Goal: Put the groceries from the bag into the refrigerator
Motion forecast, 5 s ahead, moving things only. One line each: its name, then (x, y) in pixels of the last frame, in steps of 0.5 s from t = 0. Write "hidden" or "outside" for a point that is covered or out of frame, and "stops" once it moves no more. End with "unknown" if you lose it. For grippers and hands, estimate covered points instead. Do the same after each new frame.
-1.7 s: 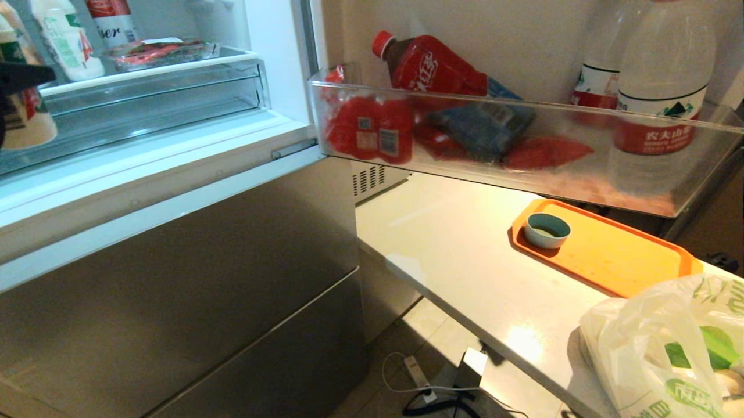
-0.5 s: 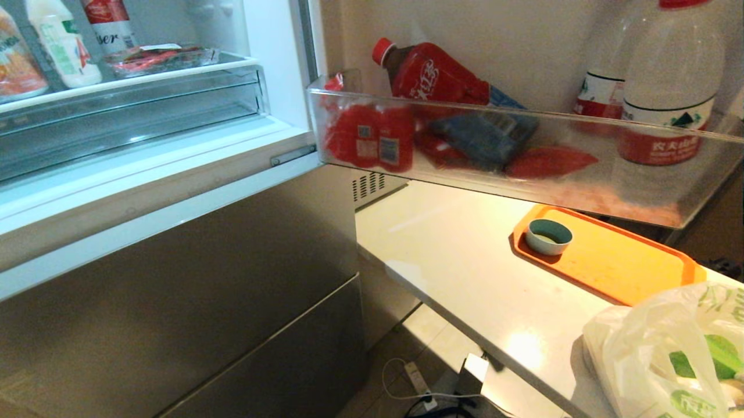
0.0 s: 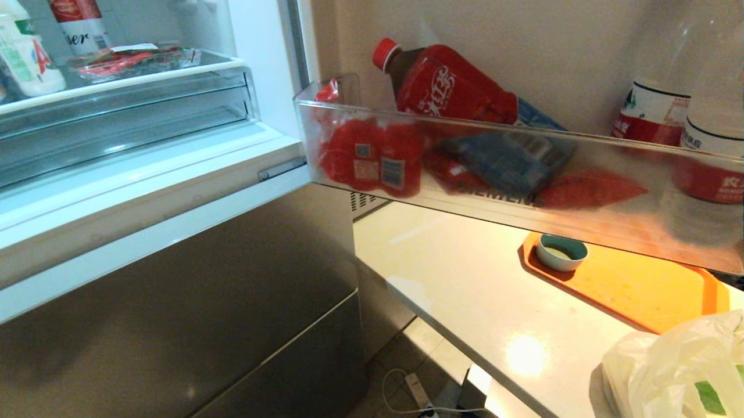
white yogurt bottle with green label: hidden hidden hidden (33, 97) (48, 65) (36, 55) (34, 54) (30, 51) (26, 47) stops
robot's left gripper: outside outside outside (31, 83) (53, 60) (33, 48) (39, 51) (29, 45) (30, 37) stops

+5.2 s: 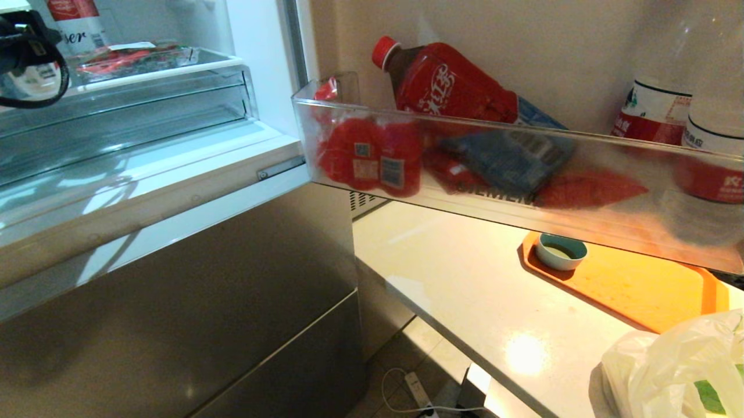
robot's left gripper: (29, 39) (31, 33) (32, 32) (13, 24) (9, 27) (21, 41) (26, 41) (27, 42) (28, 41) (23, 37) (7, 31)

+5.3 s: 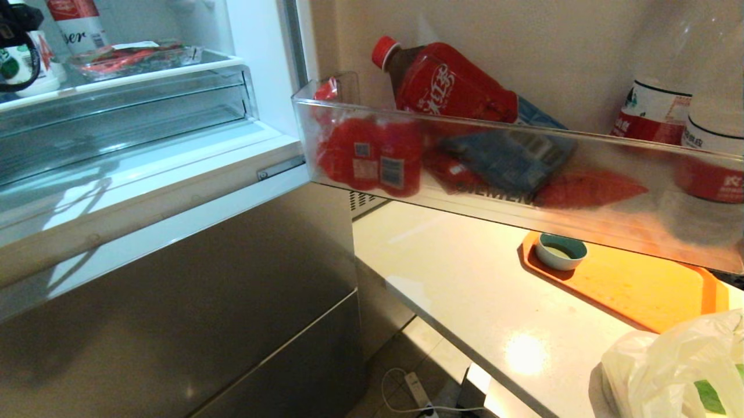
robot's left gripper: (2, 26) outside outside outside outside outside outside outside outside (21, 377) outside

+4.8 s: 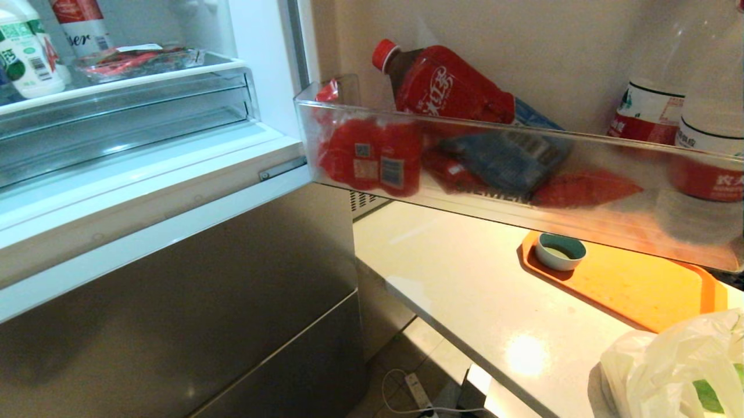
white plastic bag with green print: (697, 385) (697, 385) (697, 385) (671, 371) (626, 354) (571, 336) (531, 323) stops
robot's right gripper: outside outside outside outside outside outside outside (708, 344) (573, 281) (552, 292) (530, 278)

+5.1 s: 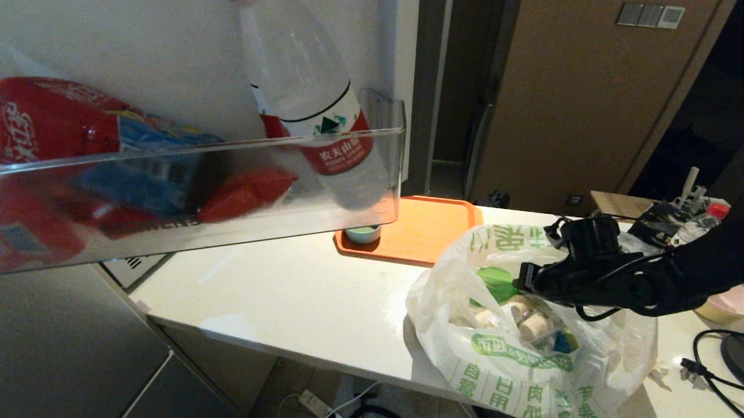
small white drink bottle with green and red label: hidden hidden hidden (542, 289) (546, 288) (550, 283) (553, 277) (557, 275) (557, 273) (552, 275) (542, 279)
robot's right gripper: (527, 280) (513, 279) (532, 279) (549, 294) (571, 291) (577, 282) (581, 284) (588, 269) (593, 269) (593, 272) (575, 277)

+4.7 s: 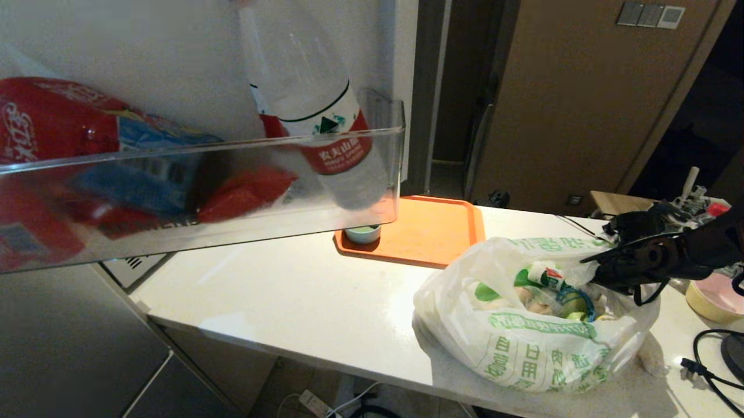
small white drink bottle with green and red label: (550, 276) (538, 280) (537, 280) (537, 280) (537, 280) (535, 280) (530, 280) (529, 280) (530, 281) (534, 279) (538, 278)
robot's right gripper: (592, 275) (569, 273) (584, 279) (568, 277) (569, 278) (565, 269) (546, 275) (543, 281) (545, 284) (549, 279) (554, 269)

